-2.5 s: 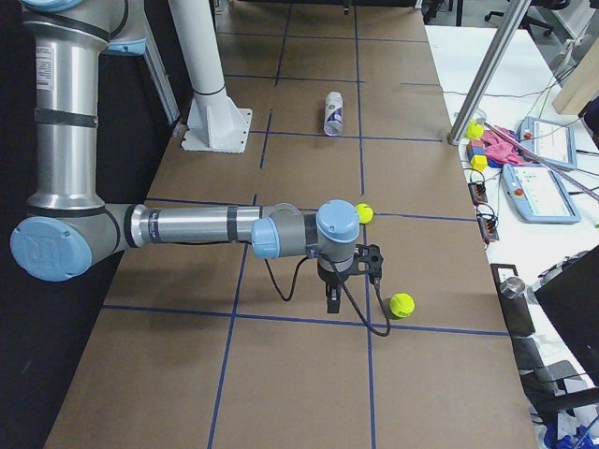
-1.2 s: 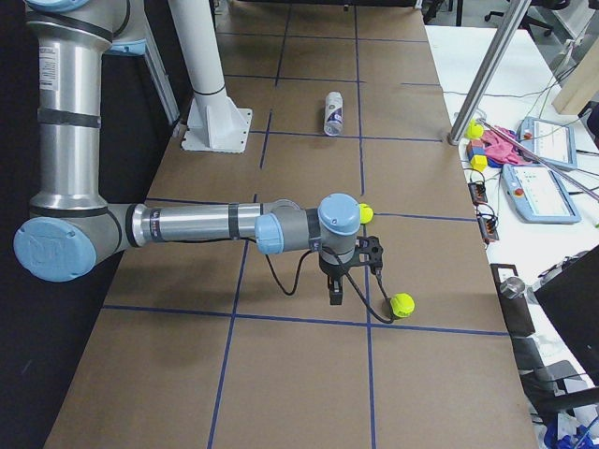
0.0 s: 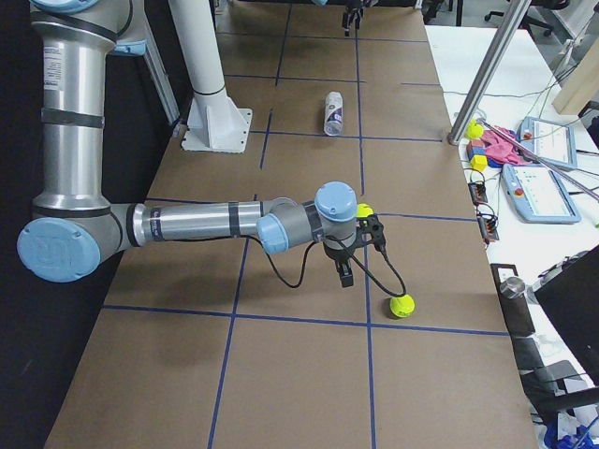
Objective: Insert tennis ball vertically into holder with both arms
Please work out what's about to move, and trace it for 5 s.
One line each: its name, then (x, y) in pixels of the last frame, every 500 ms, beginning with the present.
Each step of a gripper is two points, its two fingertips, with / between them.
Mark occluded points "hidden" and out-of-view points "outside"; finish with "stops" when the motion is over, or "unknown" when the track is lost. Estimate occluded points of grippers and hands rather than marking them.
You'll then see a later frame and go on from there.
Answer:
robot's left gripper: (355, 29)/(346, 36) (346, 62)/(332, 67) (336, 83)/(318, 85) (335, 94)/(315, 94) (343, 104)/(322, 103) (345, 112)/(325, 111) (343, 119)/(323, 118) (343, 123)/(323, 123) (342, 125)/(322, 125) (349, 122)/(328, 123) (348, 121)/(328, 123)

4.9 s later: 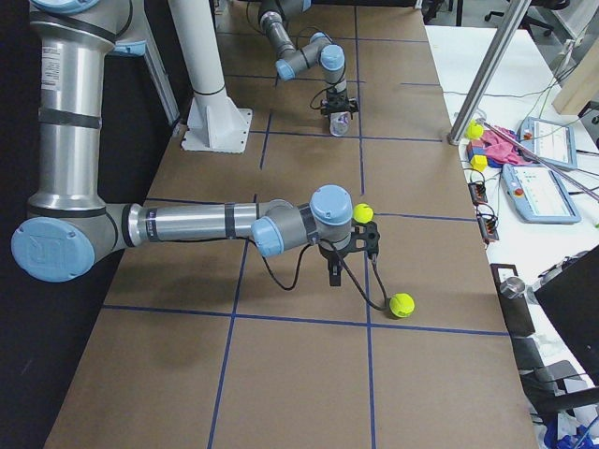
clear tennis ball can: (339, 114) (341, 114) (342, 114) (343, 114) (338, 112) (331, 109) (323, 105) (320, 105) (320, 106) (321, 109) (321, 112)
robot's left gripper: (349, 120)/(329, 122) (348, 122)/(328, 124) (351, 124)/(332, 126) (349, 126)/(336, 127) (349, 123)/(336, 124) (343, 114)/(329, 114) (332, 107)/(319, 105) stops
robot's right gripper: (335, 250)/(336, 281) (335, 251)/(335, 281) (335, 252)/(335, 282) (334, 253)/(334, 283) (335, 252)/(335, 282) (339, 249)/(337, 279) (343, 244)/(341, 274) (348, 230)/(348, 260) (348, 220)/(349, 250) (347, 213)/(349, 242) (347, 208)/(350, 238)

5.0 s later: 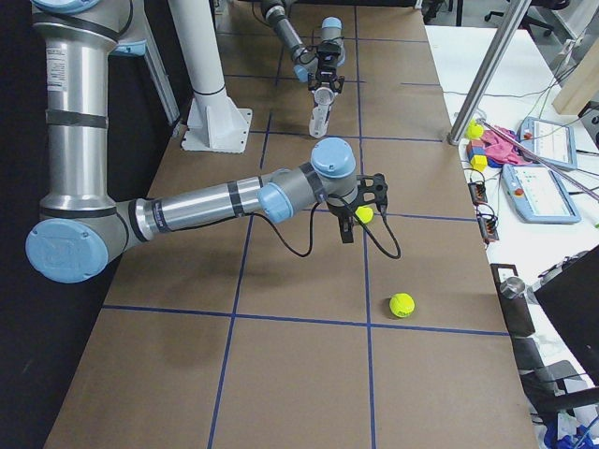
robot's right gripper: (347, 208)/(350, 237) (347, 205)/(350, 235) (346, 203)/(349, 233) (346, 203)/(349, 232) (345, 199)/(348, 228) (355, 195)/(355, 223) (374, 195)/(373, 219) (374, 193)/(372, 216) (370, 200)/(368, 220) (364, 204)/(361, 222) (369, 207)/(367, 221)

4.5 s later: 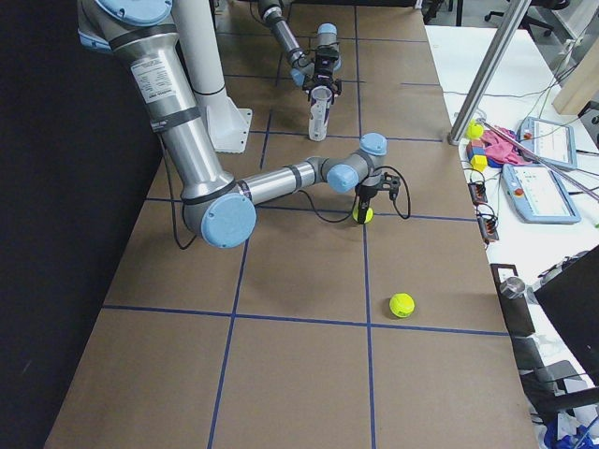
yellow tennis ball: (363, 213) (364, 213) (358, 158) (349, 123) (338, 98) (329, 84) (325, 92) (321, 106) (318, 124) (316, 131) (316, 131)
robot's right gripper: (364, 204)/(361, 222) (370, 207)/(368, 220) (364, 155)/(361, 169) (346, 105)/(340, 118) (339, 87)/(332, 100) (331, 77)/(325, 90) (329, 77)/(322, 91) (330, 75)/(321, 93) (336, 83)/(326, 101) (345, 135)/(337, 153) (368, 197)/(363, 218)

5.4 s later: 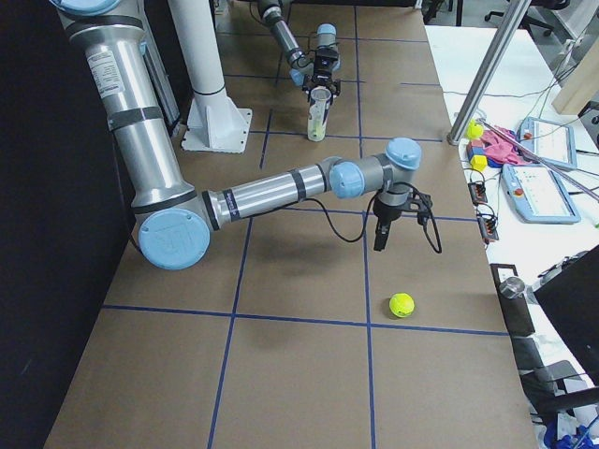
yellow tennis ball: (402, 305) (402, 305) (402, 305) (402, 305) (402, 305) (402, 305) (402, 305) (404, 295) (407, 278) (381, 215) (355, 150)
robot's right gripper: (385, 235)/(382, 259) (395, 258)/(394, 283) (394, 274)/(393, 299) (399, 285)/(400, 311) (405, 292)/(406, 318) (404, 289)/(405, 314) (401, 290)/(402, 315) (401, 296)/(402, 314) (406, 261)/(406, 277) (368, 168)/(363, 181) (336, 99)/(328, 110)

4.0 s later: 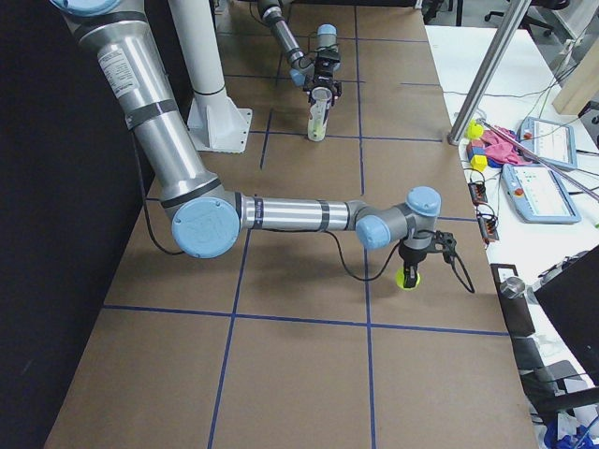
yellow tennis ball: (407, 278) (380, 213) (354, 147) (327, 82) (328, 83) (326, 94) (318, 118) stops
robot's left gripper: (331, 107)/(310, 104) (331, 107)/(310, 104) (331, 107)/(310, 104) (331, 107)/(310, 104) (331, 107)/(310, 104) (332, 107)/(310, 104) (332, 107)/(311, 104) (338, 100)/(318, 98) (356, 90)/(338, 91) (380, 74)/(365, 79) (393, 52)/(383, 60)
robot's right gripper: (405, 258)/(406, 275) (366, 165)/(361, 178) (335, 97)/(328, 108) (329, 77)/(322, 89) (329, 79)/(321, 91) (332, 80)/(325, 92) (333, 77)/(323, 93) (342, 86)/(330, 102) (362, 106)/(347, 123) (376, 148)/(364, 168) (389, 198)/(386, 222)

